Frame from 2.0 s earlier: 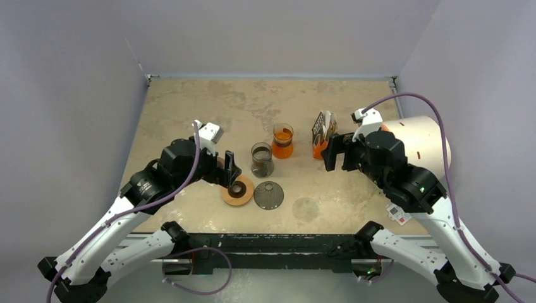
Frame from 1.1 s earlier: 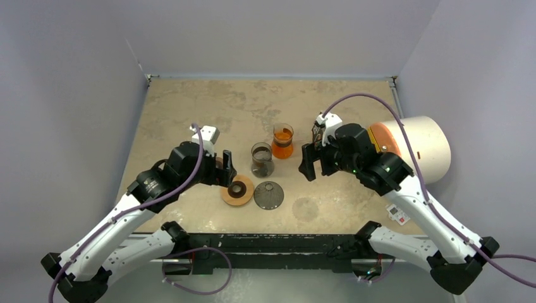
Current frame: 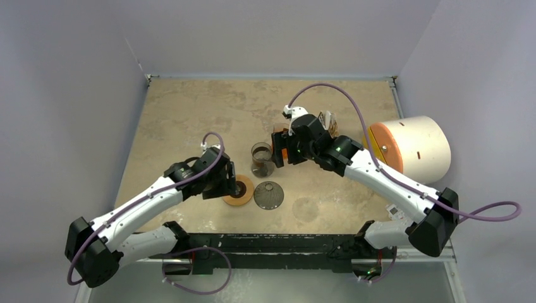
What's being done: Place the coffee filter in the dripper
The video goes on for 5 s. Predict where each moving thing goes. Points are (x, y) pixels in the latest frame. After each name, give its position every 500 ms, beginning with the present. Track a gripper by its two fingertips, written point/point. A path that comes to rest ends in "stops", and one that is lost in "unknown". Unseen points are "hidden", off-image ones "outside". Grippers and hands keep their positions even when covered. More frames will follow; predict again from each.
wooden ring dripper holder: (237, 191) (237, 191) (237, 191) (237, 191) (237, 191) (237, 191) (237, 191) (237, 190) (236, 189) (239, 187) (245, 177)
robot's left gripper: (220, 194)/(237, 191) (239, 190)/(246, 188) (240, 188)/(245, 186) (241, 187)/(245, 186) (240, 187)/(244, 186) (237, 187)/(241, 186) (241, 189)/(245, 188) (243, 189)/(244, 188) (241, 186)/(243, 186) (244, 186)/(245, 186) (250, 177)/(251, 177)
robot's right gripper: (273, 158)/(293, 151) (274, 157)/(295, 151) (276, 158)/(297, 152) (276, 158)/(297, 152) (277, 160)/(297, 154) (277, 160)/(297, 154) (277, 161)/(298, 155) (278, 162)/(299, 156) (279, 165)/(299, 159) (272, 175)/(288, 170) (257, 183)/(269, 179)

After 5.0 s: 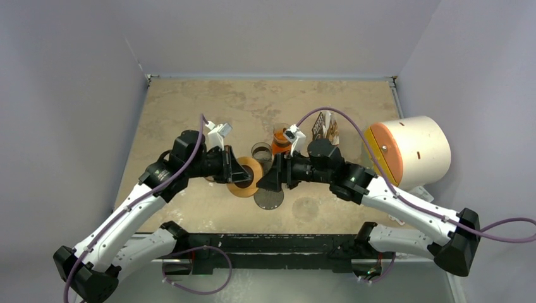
wooden ring dripper holder: (245, 177) (246, 177) (247, 175) (251, 175) (263, 165) (272, 159) (267, 164) (263, 169) stops
robot's right gripper: (257, 183)/(269, 179) (257, 179)/(265, 177) (258, 176)/(258, 176) (261, 177)/(262, 177) (277, 167)/(277, 166) (285, 163)/(286, 161) (286, 173)/(286, 172) (276, 174)/(276, 173) (272, 177)/(272, 176) (273, 176)/(273, 175) (276, 179)/(277, 170)

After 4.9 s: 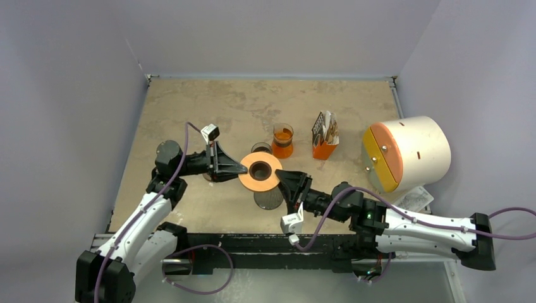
wooden ring dripper holder: (260, 172) (261, 165) (263, 153) stops
robot's left gripper: (247, 170)/(247, 169) (248, 165)/(248, 163) (250, 153)/(250, 151) (253, 150)/(254, 149) (249, 145)/(249, 144) (250, 150)/(250, 149) (251, 151)/(250, 150) (251, 152)/(251, 150) (251, 156)/(251, 150) (247, 161)/(249, 156) (244, 166)/(246, 162)
robot's right gripper: (274, 179)/(274, 172) (290, 171)/(295, 158) (300, 171)/(317, 152) (301, 175)/(319, 160) (301, 175)/(318, 161) (296, 176)/(313, 162) (294, 177)/(312, 162) (293, 178)/(310, 162) (290, 178)/(309, 162) (293, 174)/(315, 160) (291, 177)/(315, 164)

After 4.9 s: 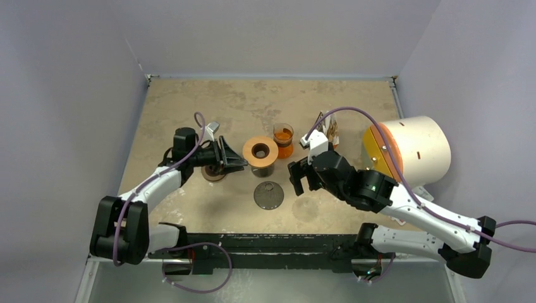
robot's left gripper: (244, 166)/(247, 162) (244, 157)/(245, 156) (243, 159)/(245, 158) (244, 156)/(245, 154) (248, 157)/(249, 155) (251, 154)/(253, 153) (250, 153)/(252, 152) (240, 157)/(244, 156) (229, 163)/(236, 162) (221, 163)/(233, 164) (217, 165)/(231, 166)
robot's right gripper: (291, 177)/(315, 164) (291, 176)/(316, 165) (291, 176)/(315, 166) (291, 177)/(315, 166) (292, 177)/(315, 167) (291, 178)/(315, 168) (289, 177)/(312, 168) (299, 170)/(299, 170) (293, 165)/(293, 165) (286, 160)/(286, 160) (279, 156)/(279, 156)

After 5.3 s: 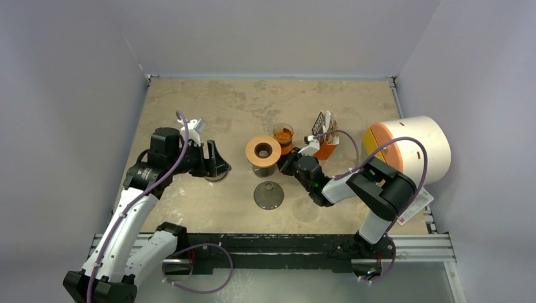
wooden ring dripper holder: (263, 151) (255, 155) stops
smoky glass carafe: (264, 161) (256, 164) stops
clear ribbed dripper cone: (306, 209) (306, 209) (306, 209) (306, 209) (306, 209) (306, 209) (306, 209) (306, 209) (306, 209) (306, 209) (292, 202)
robot's right gripper: (275, 157)/(275, 157) (264, 156)/(264, 156) (269, 153)/(269, 153) (294, 159)/(300, 159) (303, 181)/(326, 177) (301, 196)/(320, 191) (300, 205)/(318, 199) (302, 205)/(317, 200) (302, 206)/(314, 202) (304, 205)/(311, 202) (300, 198)/(307, 196)

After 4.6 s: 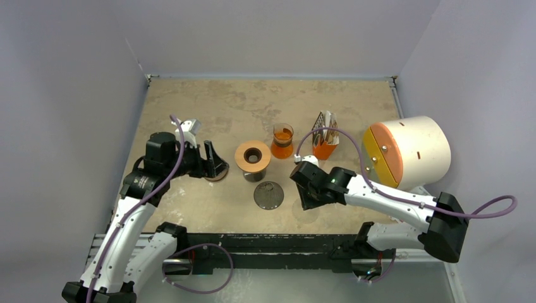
clear ribbed dripper cone: (306, 209) (289, 200) (271, 193) (256, 177) (249, 171) (247, 170) (249, 173) (250, 175) (250, 174) (258, 182) hidden
robot's left gripper: (210, 163)/(228, 165) (222, 171)/(235, 171) (232, 175)/(238, 174) (240, 176)/(240, 171) (240, 172)/(238, 170) (239, 171)/(238, 170) (239, 173)/(239, 173) (238, 174)/(238, 174) (240, 176)/(240, 177) (253, 187)/(254, 188) (260, 200)/(260, 202)
robot's right gripper: (305, 205)/(312, 202) (298, 197)/(304, 195) (284, 190)/(289, 186) (270, 177)/(274, 172) (263, 170)/(267, 165) (261, 169)/(264, 164) (258, 173)/(267, 161) (274, 168)/(290, 154) (276, 160)/(296, 148) (278, 151)/(297, 144) (274, 159)/(289, 154)

